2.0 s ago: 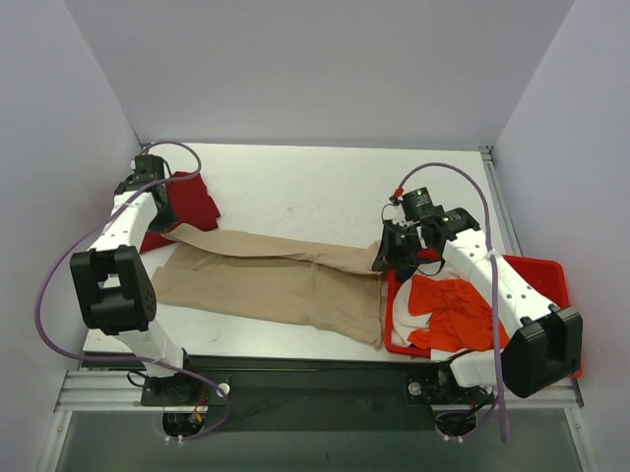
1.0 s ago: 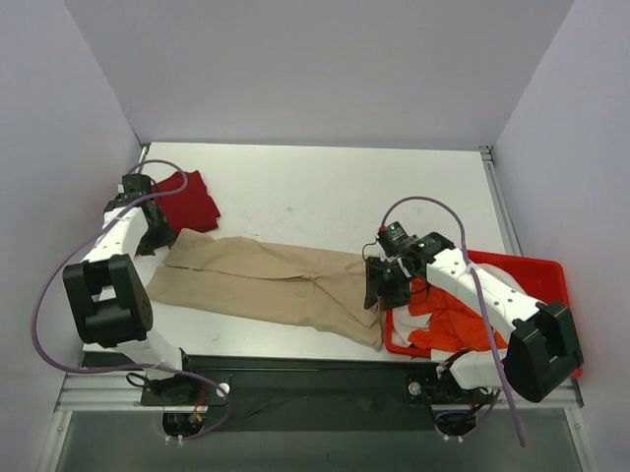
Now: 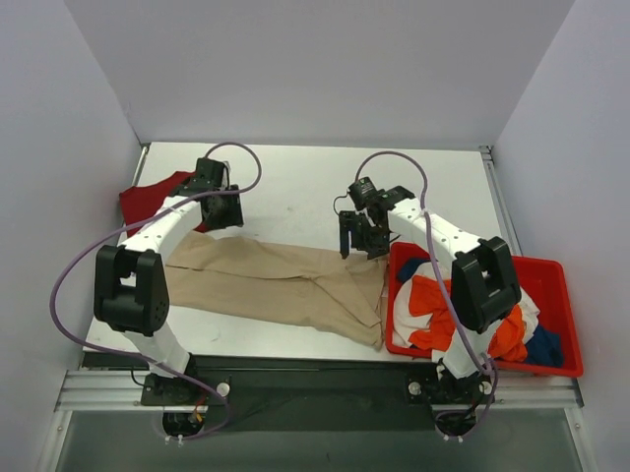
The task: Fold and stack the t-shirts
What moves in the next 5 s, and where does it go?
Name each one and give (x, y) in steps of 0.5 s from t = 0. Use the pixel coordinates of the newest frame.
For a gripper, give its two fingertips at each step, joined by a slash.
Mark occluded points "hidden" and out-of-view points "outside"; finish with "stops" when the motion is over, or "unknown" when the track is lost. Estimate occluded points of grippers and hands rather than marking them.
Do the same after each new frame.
tan t-shirt: (279, 285) (279, 285) (279, 285) (279, 285) (279, 285) (279, 285) (279, 285) (279, 285) (276, 287) (267, 294) (264, 296)
robot's left gripper: (225, 227)/(241, 224) (225, 245)/(240, 242) (223, 246)/(239, 243) (221, 249)/(238, 246) (217, 261)/(234, 258) (217, 261)/(234, 258) (219, 261)/(235, 258) (219, 260)/(236, 257) (211, 267)/(225, 260) (184, 274)/(198, 264) (209, 247)/(225, 241)
robot's right gripper: (344, 256)/(369, 257) (332, 268)/(353, 268) (330, 275)/(349, 274) (335, 275)/(340, 275) (328, 279)/(332, 278) (318, 294)/(321, 293) (307, 308)/(321, 303) (333, 274)/(351, 271) (339, 292)/(355, 288) (320, 299)/(336, 294) (337, 264)/(356, 262)

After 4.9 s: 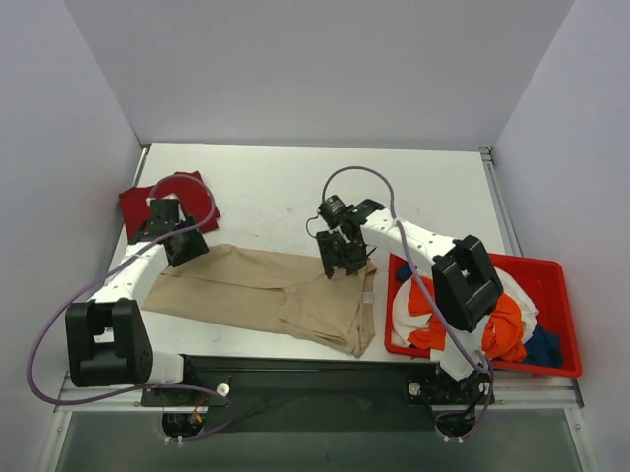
tan t-shirt: (264, 296) (264, 296) (263, 296) (261, 295) (259, 294) (259, 293) (259, 293) (264, 288) (270, 277) (273, 269) (274, 268)
robot's left gripper: (191, 257)/(206, 249) (239, 247)/(254, 243) (238, 251)/(253, 246) (225, 259)/(239, 251) (216, 261)/(229, 253) (214, 262)/(229, 254) (215, 255)/(230, 246) (216, 267)/(232, 258) (215, 258)/(233, 249) (223, 261)/(239, 253) (225, 263)/(242, 255)
robot's right gripper: (329, 276)/(347, 273) (348, 255)/(367, 252) (355, 262)/(369, 260) (366, 261)/(369, 261) (370, 253)/(374, 253) (366, 250)/(379, 251) (337, 250)/(350, 251) (343, 268)/(356, 268) (353, 221)/(366, 222) (343, 225)/(358, 225) (348, 260)/(364, 260)

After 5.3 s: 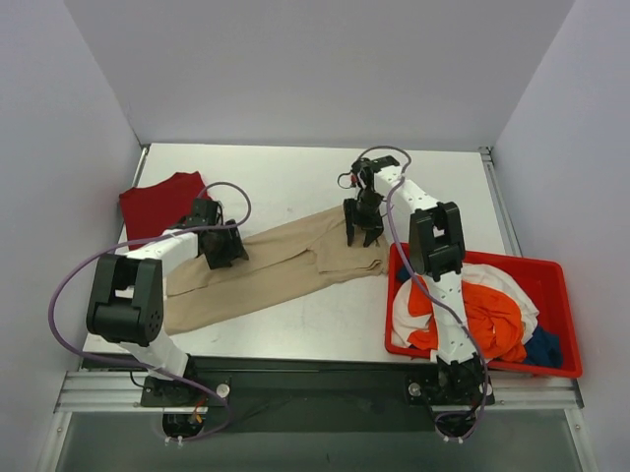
tan t-shirt: (276, 266) (283, 264) (287, 262) (289, 260) (300, 250) stops
robot's left gripper: (231, 264)/(248, 257) (238, 270)/(256, 265) (244, 266)/(262, 261) (249, 271)/(267, 266) (265, 255)/(282, 250) (215, 275)/(233, 264) (204, 293)/(219, 281) (213, 281)/(219, 276) (212, 291)/(212, 291) (202, 303)/(214, 293) (223, 280)/(239, 272)
robot's right gripper: (350, 244)/(366, 245) (346, 215)/(361, 218) (347, 229)/(363, 230) (352, 245)/(368, 247) (362, 218)/(378, 222) (360, 208)/(376, 212) (329, 209)/(345, 211) (327, 224)/(343, 226) (329, 227)/(345, 230) stops

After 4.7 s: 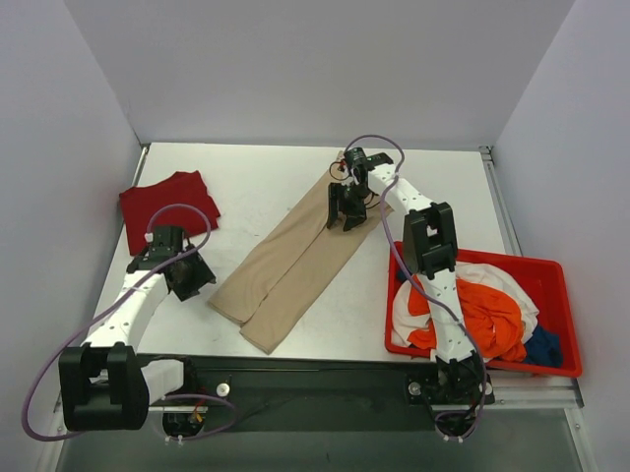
tan t-shirt: (303, 251) (304, 251) (309, 250) (322, 252) (328, 253) (328, 253) (328, 253) (328, 253) (328, 253) (327, 256) (327, 260)
robot's left gripper: (199, 291)/(214, 281) (245, 288)/(261, 284) (262, 295)/(277, 293) (285, 308)/(300, 306) (291, 309)/(309, 309) (253, 328)/(272, 324) (254, 335)/(270, 332) (264, 336)/(272, 334) (265, 338)/(272, 337) (270, 339)/(270, 339) (263, 341)/(263, 341)
robot's right gripper: (328, 227)/(344, 230) (336, 229)/(353, 231) (348, 228)/(365, 231) (345, 219)/(362, 222) (354, 205)/(372, 209) (333, 270)/(353, 269) (340, 332)/(361, 331) (334, 347)/(353, 346) (337, 355)/(354, 354) (342, 358)/(346, 358) (346, 363)/(350, 362)

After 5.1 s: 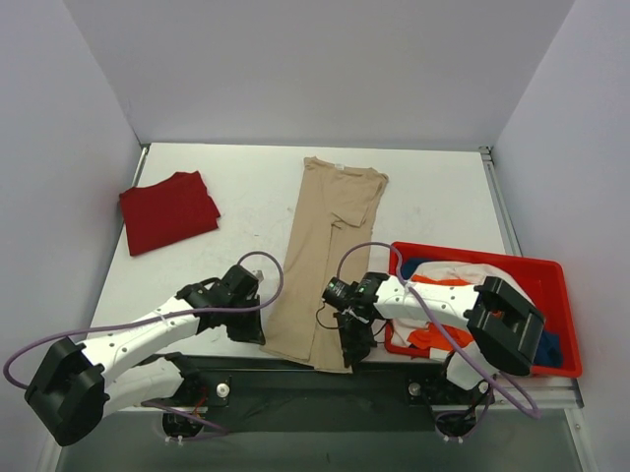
tan t-shirt: (327, 262) (331, 260) (333, 242) (334, 233) stops
robot's left gripper: (263, 341)/(263, 341) (272, 320)/(272, 320) (286, 275)/(286, 275) (299, 232)/(299, 232) (299, 225)/(300, 224) (286, 228)/(301, 223) (277, 261)/(293, 258) (278, 271)/(291, 268) (287, 282)/(293, 281) (291, 282)/(291, 282) (287, 281)/(287, 281)
robot's right gripper: (346, 365)/(351, 364) (341, 346)/(346, 346) (356, 285)/(360, 285) (367, 249)/(370, 250) (369, 234)/(374, 235) (356, 220)/(376, 223) (356, 276)/(376, 277) (356, 283)/(374, 285) (355, 285)/(374, 287) stops

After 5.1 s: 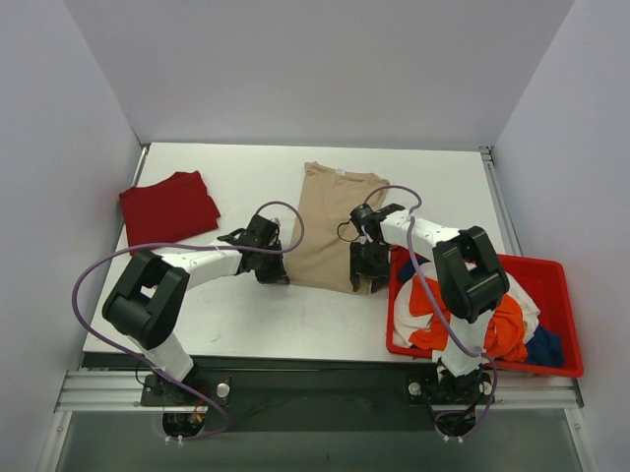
tan t-shirt: (336, 228) (335, 234) (326, 254) (321, 265) (323, 260) (326, 254) (326, 251) stops
robot's left gripper: (287, 281)/(287, 281) (283, 279)/(283, 279) (267, 289)/(267, 289) (262, 290)/(262, 290) (279, 249)/(279, 249) (283, 231)/(283, 231) (283, 227)/(283, 227) (269, 220)/(285, 214) (265, 235)/(282, 229) (273, 255)/(288, 248) (277, 247)/(290, 238)
robot's right gripper: (356, 289)/(373, 290) (361, 295)/(365, 295) (361, 303)/(365, 304) (358, 310)/(362, 311) (364, 263)/(369, 264) (364, 235)/(368, 236) (361, 230)/(365, 231) (351, 215)/(373, 222) (345, 217)/(369, 222) (341, 263)/(364, 264) (343, 265)/(365, 267)

